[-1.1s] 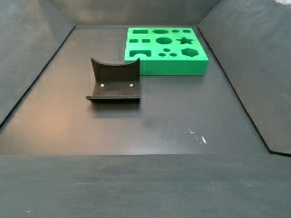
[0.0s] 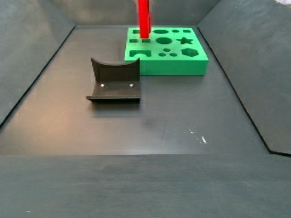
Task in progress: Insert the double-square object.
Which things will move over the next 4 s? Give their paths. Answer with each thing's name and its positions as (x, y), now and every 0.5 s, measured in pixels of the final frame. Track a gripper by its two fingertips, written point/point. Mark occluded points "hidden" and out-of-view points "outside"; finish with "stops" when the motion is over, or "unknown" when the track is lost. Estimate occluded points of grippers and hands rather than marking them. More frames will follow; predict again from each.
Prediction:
red double-square peg: (144, 16) (144, 22) (142, 24) (142, 24) (142, 24) (140, 24) (141, 24) (138, 27) (138, 35)
robot gripper: (137, 11)/(151, 11) (138, 17)/(150, 18) (138, 19)/(147, 21) (140, 20)/(145, 22) (141, 21)/(143, 23) (140, 20)/(140, 23) (141, 20)/(140, 22) (138, 24)/(138, 26) (138, 32)/(138, 34)

